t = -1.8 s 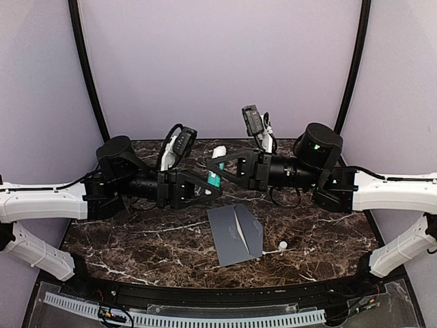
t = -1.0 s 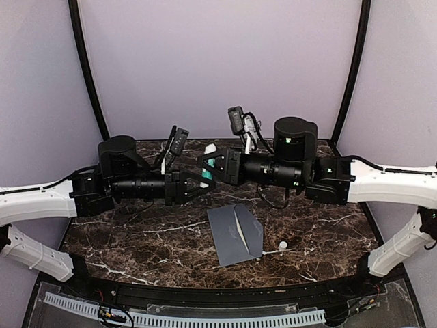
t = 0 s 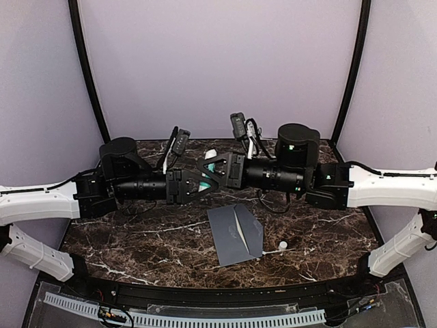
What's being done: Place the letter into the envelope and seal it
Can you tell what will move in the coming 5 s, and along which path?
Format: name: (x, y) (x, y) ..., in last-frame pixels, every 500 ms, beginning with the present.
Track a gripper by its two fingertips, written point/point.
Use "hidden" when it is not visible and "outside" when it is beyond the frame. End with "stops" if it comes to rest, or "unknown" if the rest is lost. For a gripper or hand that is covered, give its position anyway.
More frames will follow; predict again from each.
green and white glue stick: (208, 171) (205, 170) (203, 168) (203, 169) (203, 172) (206, 176) (205, 181) (203, 183) (202, 180) (198, 169) (190, 162)
robot's left gripper: (215, 184)/(217, 185) (215, 182)/(217, 183) (211, 179)/(212, 179) (212, 181)/(213, 181) (211, 182)/(213, 184) (195, 172)/(198, 171) (204, 174)/(206, 172) (206, 172)/(207, 170) (207, 171)/(208, 170) (198, 152)/(199, 149) (188, 150)/(188, 147)
robot's right gripper: (199, 165)/(202, 165) (198, 167)/(204, 167) (199, 167)/(204, 168) (199, 168)/(202, 169) (198, 168)/(200, 169) (202, 177)/(205, 176) (200, 181)/(203, 180) (197, 184)/(200, 183) (197, 184)/(200, 183) (197, 177)/(207, 176) (185, 174)/(193, 174)

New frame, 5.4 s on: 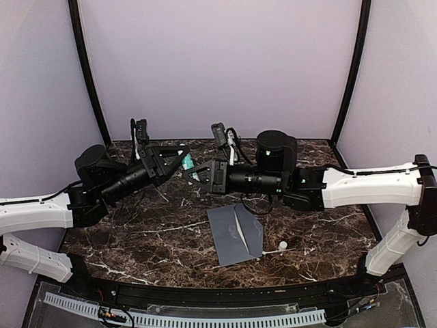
green and white glue stick: (188, 164) (199, 161) (204, 171) (207, 181) (209, 190) (210, 192) (212, 172) (206, 158) stops
robot's left gripper: (187, 151)/(187, 148) (185, 168)/(187, 159) (201, 178)/(201, 175) (204, 183)/(203, 181) (208, 187)/(208, 186) (209, 188)/(209, 187) (208, 168)/(208, 166) (202, 153)/(202, 151) stops
robot's right gripper: (183, 175)/(187, 175) (195, 173)/(199, 173) (203, 184)/(206, 182) (209, 198)/(211, 195) (210, 203)/(212, 200) (211, 202)/(213, 199) (218, 186)/(226, 182) (214, 164)/(219, 168) (204, 162)/(207, 166) (201, 159)/(203, 163) (200, 160)/(202, 162)

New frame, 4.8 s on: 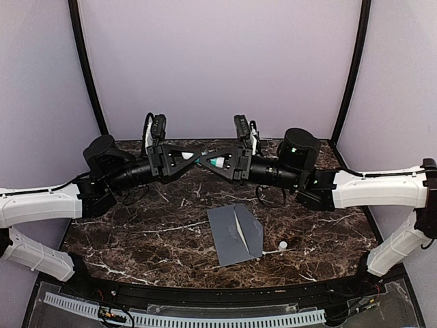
green and white glue stick: (203, 159) (205, 160) (212, 154) (234, 153) (264, 183) (261, 209) (254, 228) (250, 233) (247, 233) (245, 232) hidden
robot's left gripper: (201, 156)/(200, 153) (202, 155)/(201, 152) (203, 162)/(203, 154) (184, 156)/(192, 147) (190, 169)/(206, 171) (212, 204)/(221, 208) (221, 220)/(226, 224) (222, 224)/(227, 227) stops
robot's right gripper: (200, 160)/(202, 163) (200, 160)/(202, 162) (209, 157)/(210, 159) (231, 155)/(234, 157) (259, 186)/(264, 186) (259, 210)/(265, 209) (247, 233)/(253, 231) (238, 234)/(244, 233) stops

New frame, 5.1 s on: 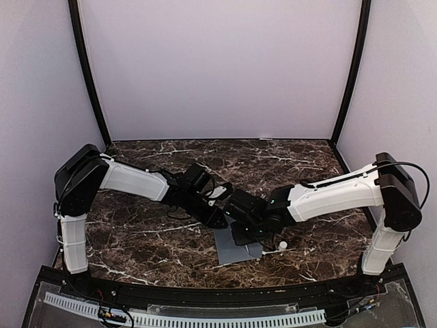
green and white glue stick: hidden hidden hidden hidden hidden (249, 221) (251, 226) (251, 230) hidden (249, 228) (254, 231)
robot's left gripper: (222, 224)/(226, 227) (223, 225)/(226, 227) (223, 225)/(226, 227) (223, 224)/(227, 227) (213, 195)/(225, 201) (211, 206)/(224, 213) (217, 211)/(226, 217) (220, 212)/(229, 220) (220, 213)/(229, 220) (220, 213)/(229, 220) (216, 205)/(226, 213)
robot's right gripper: (238, 236)/(245, 235) (236, 234)/(243, 233) (236, 231)/(242, 230) (239, 228)/(245, 227) (246, 224)/(252, 224) (242, 226)/(249, 225) (245, 235)/(251, 234) (247, 237)/(253, 236) (240, 234)/(247, 233) (241, 233)/(247, 231) (250, 238)/(256, 237)

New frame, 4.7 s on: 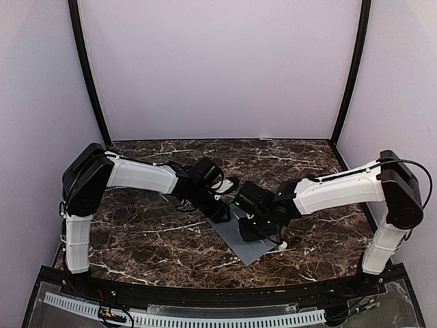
robot's left gripper: (219, 211)/(229, 219) (223, 204)/(231, 210) (229, 223)/(234, 226) stops
robot's right gripper: (244, 235)/(251, 234) (251, 240)/(257, 239) (254, 241)/(260, 240) (248, 237)/(254, 236) (243, 231)/(249, 229) (251, 235)/(257, 233) (253, 238)/(259, 237) (245, 233)/(250, 232) (244, 231)/(250, 229) (254, 238)/(260, 236) (253, 240)/(259, 239)

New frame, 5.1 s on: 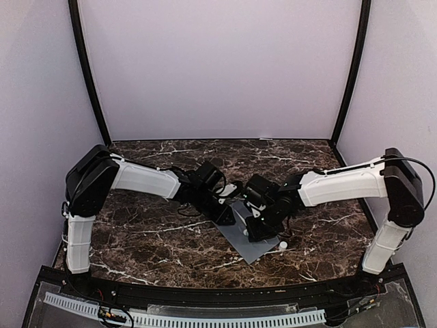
green and white glue stick: (255, 228) (247, 221) (250, 216) (263, 202) (261, 207) (243, 242) (241, 251) (242, 253) stops
grey envelope: (246, 230) (242, 224) (240, 220) stops
robot's left gripper: (231, 221)/(234, 224) (231, 221)/(234, 223) (230, 221)/(234, 223) (224, 213)/(230, 217) (200, 172)/(210, 173) (163, 160)/(174, 159) (153, 169)/(164, 170) (151, 168)/(163, 170) (151, 168)/(163, 170) (172, 185)/(183, 189) (203, 222)/(210, 224)
robot's right gripper: (251, 239)/(257, 238) (246, 232)/(251, 231) (246, 227)/(252, 226) (257, 208)/(263, 208) (257, 208)/(262, 207) (240, 247)/(244, 244) (238, 254)/(243, 251) (239, 255)/(247, 248) (237, 254)/(250, 244) (249, 211)/(271, 204) (266, 207)/(281, 208)

